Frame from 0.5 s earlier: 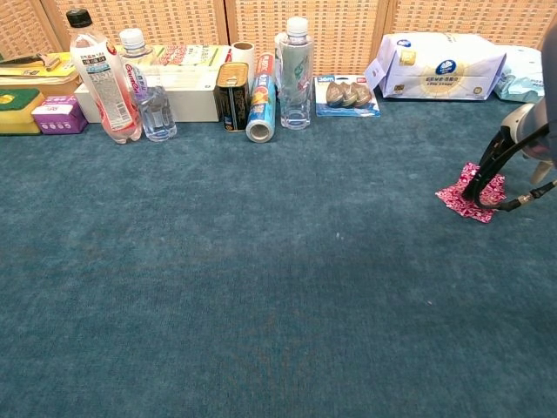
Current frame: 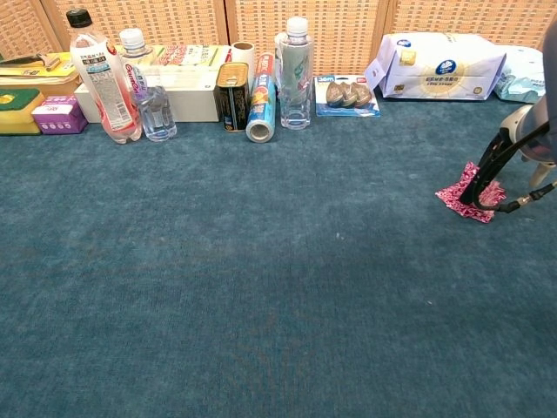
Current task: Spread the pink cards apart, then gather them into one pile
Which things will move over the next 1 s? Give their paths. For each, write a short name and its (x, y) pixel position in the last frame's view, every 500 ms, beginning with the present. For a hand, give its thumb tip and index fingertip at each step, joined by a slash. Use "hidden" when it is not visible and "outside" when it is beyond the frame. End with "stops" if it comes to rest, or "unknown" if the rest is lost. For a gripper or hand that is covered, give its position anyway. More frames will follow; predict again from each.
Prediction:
five-fingered robot hand: (533, 185)/(463, 201) (526, 185)/(456, 200) (500, 143)/(446, 166)

